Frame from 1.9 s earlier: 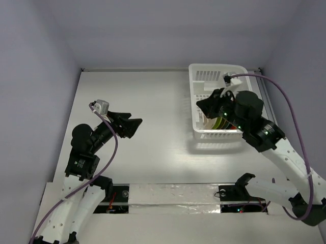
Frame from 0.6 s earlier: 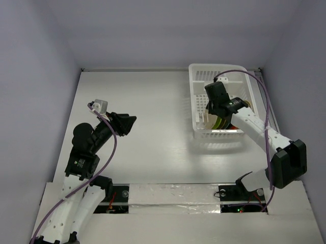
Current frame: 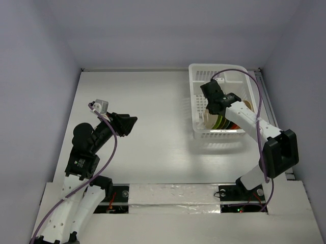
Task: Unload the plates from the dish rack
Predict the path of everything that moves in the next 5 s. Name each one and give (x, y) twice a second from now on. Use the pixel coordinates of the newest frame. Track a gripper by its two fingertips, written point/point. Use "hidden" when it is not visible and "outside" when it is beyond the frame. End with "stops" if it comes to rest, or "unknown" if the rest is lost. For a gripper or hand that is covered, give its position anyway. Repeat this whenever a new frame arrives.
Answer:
cream plate with dark patch: (210, 115) (210, 108) (191, 95) (154, 118) (142, 130) stops
lime green plate: (216, 115) (216, 115) (216, 115) (216, 115) (216, 115) (216, 115) (216, 115) (216, 115) (216, 115) (215, 110) (202, 96)
left gripper: (129, 115)/(138, 118) (129, 115)/(138, 118) (127, 114)/(135, 117) (124, 114)/(133, 116) stops
right gripper: (207, 109)/(210, 111) (207, 104)/(210, 106) (201, 97)/(203, 100) (164, 115)/(166, 118) (152, 126)/(154, 129) (160, 118)/(162, 127) (199, 113)/(205, 117) (215, 111)/(221, 113) (215, 110)/(218, 112) (210, 106)/(213, 108) (211, 100)/(213, 103)

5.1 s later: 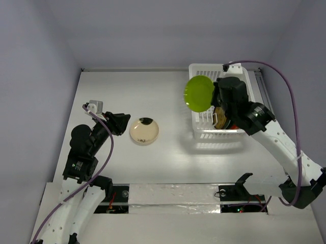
lime green plate: (199, 94) (160, 114) (144, 127) (145, 130) stops
yellow patterned plate with brown rim: (221, 115) (221, 115) (221, 115) (221, 115) (221, 115) (221, 115) (221, 114) (219, 110) (187, 101) (144, 125) (143, 128)
right gripper: (211, 99)/(213, 103) (171, 111)/(173, 115) (153, 121)/(157, 123) (169, 121)/(175, 124) (199, 116)/(205, 120) (216, 113)/(223, 116) (216, 112)/(219, 114) (213, 108)/(216, 110) (195, 106)/(198, 109) (155, 122)/(157, 125) (152, 126)/(156, 129)

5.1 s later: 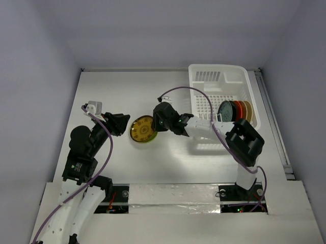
blue patterned plate: (225, 115) (225, 115) (225, 115) (225, 115) (226, 115) (202, 110) (163, 103) (143, 125) (144, 129) stops
right gripper: (152, 127)/(155, 130) (167, 116)/(167, 124) (227, 115)/(233, 118) (223, 113)/(228, 116) (222, 111)/(225, 114) (204, 108)/(207, 110) (176, 103)/(178, 106) (154, 121)/(157, 124) (160, 122)/(166, 126) (215, 107)/(223, 114) (230, 112)/(236, 115)

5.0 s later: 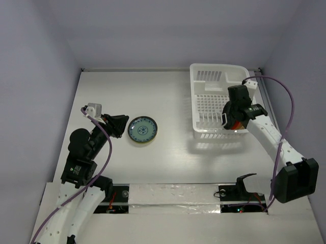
black plate: (230, 115) (230, 115) (230, 114) (219, 98) (164, 105) (141, 125) (142, 128) stops
right gripper: (230, 112)/(236, 115) (228, 110)/(232, 112) (225, 109)/(228, 111) (225, 99)/(227, 102) (177, 104)/(179, 107) (153, 119)/(156, 123) (160, 117)/(164, 121) (203, 108)/(206, 113) (231, 112)/(237, 115) (231, 111)/(235, 113) (229, 110)/(232, 112)

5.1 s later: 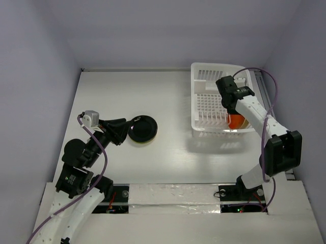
orange plate: (235, 115) (218, 103) (175, 106) (142, 125) (143, 129) stops
beige plate with small motifs: (240, 115) (237, 114) (237, 114) (237, 114) (237, 114) (237, 114) (237, 114) (238, 115) (238, 113) (222, 102) (170, 102)
right gripper: (228, 110)/(231, 112) (219, 103)/(222, 106) (186, 107)/(188, 110) (154, 120)/(157, 123) (166, 117)/(169, 120) (208, 108)/(210, 113) (235, 112)/(241, 114) (233, 110)/(237, 112) (232, 108)/(235, 110) (221, 100)/(224, 102) (182, 103)/(184, 106)

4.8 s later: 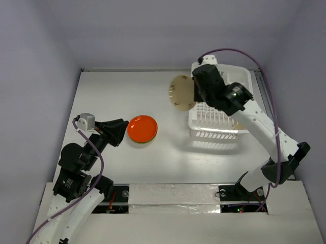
beige plate with small motifs: (183, 93) (146, 119) (143, 129) stops
cream plate with dark patch: (242, 116) (242, 116) (242, 116) (242, 116) (242, 116) (242, 116) (242, 116) (244, 114) (247, 109) (245, 112) (239, 115)
right gripper: (194, 97)/(196, 101) (157, 115)/(159, 118) (154, 125)/(160, 125) (210, 104)/(218, 108) (233, 110)/(241, 113) (237, 109)/(242, 112) (238, 108)/(242, 110) (239, 108)/(243, 110) (242, 106)/(245, 108) (237, 108)/(241, 109) (229, 108)/(233, 110)

